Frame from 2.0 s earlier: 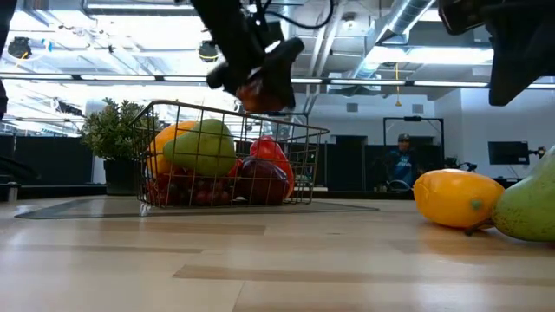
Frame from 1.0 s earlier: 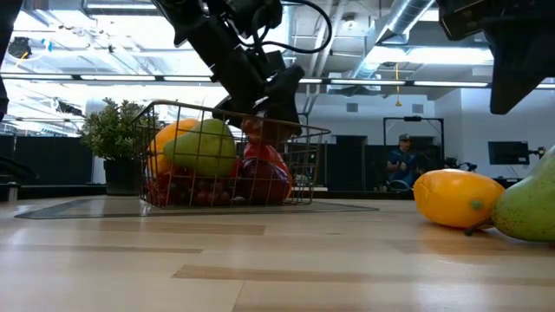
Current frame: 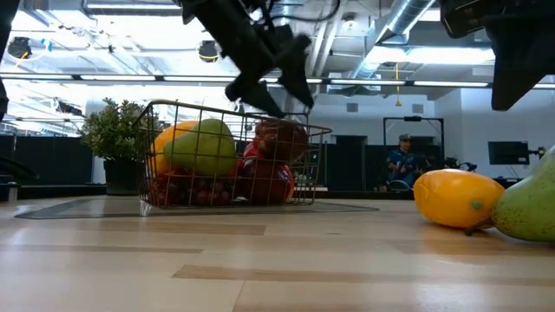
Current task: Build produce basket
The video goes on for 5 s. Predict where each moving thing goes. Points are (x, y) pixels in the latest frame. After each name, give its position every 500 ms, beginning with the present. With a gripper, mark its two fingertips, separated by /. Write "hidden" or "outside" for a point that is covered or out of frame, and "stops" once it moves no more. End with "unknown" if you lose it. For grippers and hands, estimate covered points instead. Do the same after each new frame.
yellow oblong mango: (459, 198) (459, 198) (459, 198) (459, 198) (432, 197) (354, 195) (336, 194) (336, 194) stops
red-orange mango: hidden hidden hidden hidden (506, 187) (448, 190) (434, 191) (434, 192) (431, 192) (421, 192) (412, 192)
robot's left gripper: (284, 119)/(311, 110) (338, 57)/(370, 17) (368, 103)/(420, 56) (369, 103)/(425, 52) (362, 113)/(419, 62) (335, 129)/(394, 81) (336, 129)/(393, 85) (335, 128)/(392, 86) (334, 129)/(391, 87) (349, 118)/(395, 91) (349, 153)/(355, 143)
robot's right gripper: (500, 105)/(501, 107) outside outside outside outside (513, 163)/(515, 165) outside outside outside outside outside

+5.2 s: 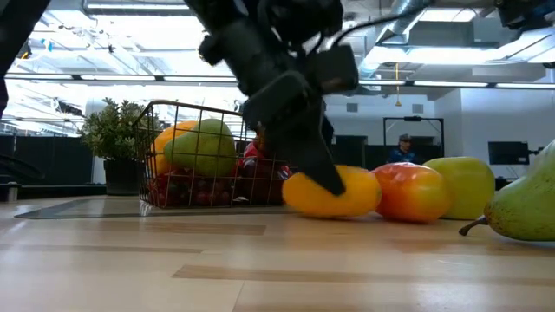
yellow oblong mango: (331, 192) (331, 186) (331, 124) (298, 81) (271, 78) (255, 95) (244, 111) (245, 130) (243, 141) (241, 150) (241, 150)
robot's left gripper: (345, 187)/(341, 191) (331, 217)/(335, 219) (335, 160)/(348, 149) (298, 83)/(307, 79) (258, 96)/(271, 100) (255, 107)/(267, 112) (243, 115)/(256, 117) (247, 139)/(261, 143) (244, 137)/(263, 144) (291, 95)/(310, 84) (366, 74)/(374, 53)

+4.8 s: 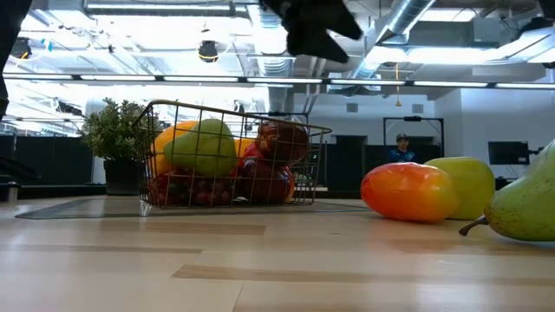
red-orange mango: (409, 192) (409, 192) (408, 190) (403, 181) (398, 171) (329, 84) (270, 85) (212, 108) (178, 127) (177, 140) (177, 142)
green pear: (203, 148) (203, 148) (203, 148) (203, 148) (203, 148) (203, 148) (205, 148) (207, 148) (212, 149) (218, 150) (219, 150)
robot's left gripper: (343, 64)/(355, 44) (393, 113)/(396, 103) (415, 167)/(409, 176) (390, 197)/(382, 210) (385, 182)/(390, 185) (332, 78)/(341, 70) (226, 96)/(237, 97) (175, 123)/(186, 126) (170, 127)/(184, 130) (176, 117)/(193, 115) (298, 61)/(318, 26)

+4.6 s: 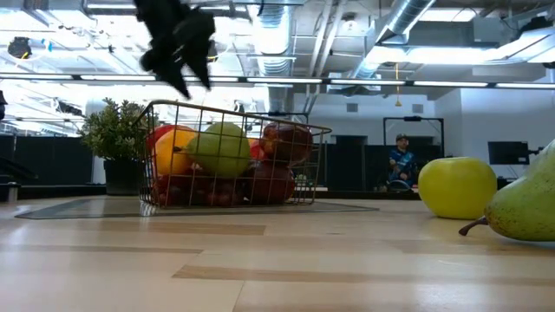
yellow-green apple: (457, 188) (457, 188) (457, 188) (457, 188) (455, 188) (447, 187) (389, 116) (304, 82) (248, 72) (229, 100) (233, 127)
robot's left gripper: (187, 104)/(205, 98) (330, 62)/(351, 23) (433, 103)/(464, 81) (455, 151)/(489, 142) (451, 185)/(484, 185) (445, 185)/(473, 183) (396, 124)/(418, 109) (310, 87)/(324, 77) (261, 71)/(271, 66) (240, 93)/(255, 88) (248, 134)/(262, 132)

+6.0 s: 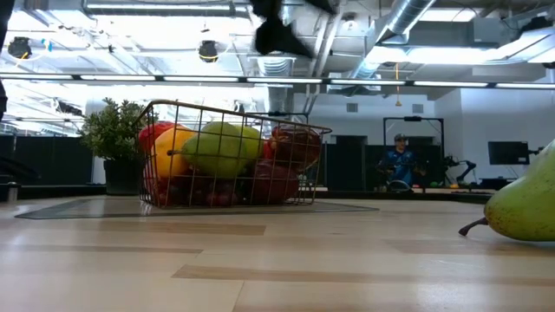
green pear: (545, 192) (545, 192) (543, 192) (539, 192) (458, 128) (378, 65) (302, 71) (274, 99) (271, 110) (269, 116) (271, 118)
robot's left gripper: (310, 63)/(328, 27) (412, 46)/outside (550, 109)/outside outside (546, 187)/outside (413, 39)/(441, 6) (296, 77)/(314, 76) (258, 93)/(289, 91) (252, 116)/(284, 110) (252, 121)/(281, 110) (254, 136)/(284, 124)

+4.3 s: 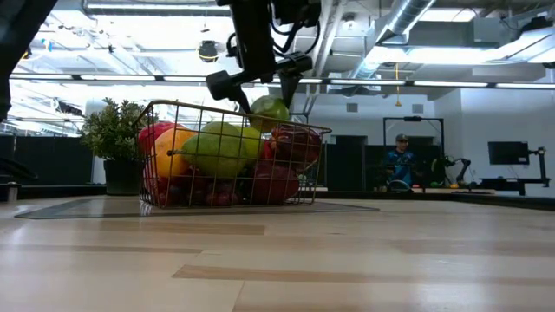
green pear: (269, 114) (270, 117) (271, 120) (272, 123) (268, 124) (266, 126) (264, 128) (266, 132) (271, 138) stops
green pear: (216, 150) (215, 150) (215, 149) (214, 149) (211, 148) (209, 148) (207, 147) stops
robot's left gripper: (252, 119)/(283, 109) (255, 133)/(283, 121) (252, 137)/(285, 124) (251, 130)/(287, 121) (250, 130)/(289, 125) (250, 137)/(289, 134) (249, 137)/(286, 136) (250, 136)/(284, 137) (248, 140)/(285, 139) (245, 122)/(281, 116) (276, 32)/(307, 7)

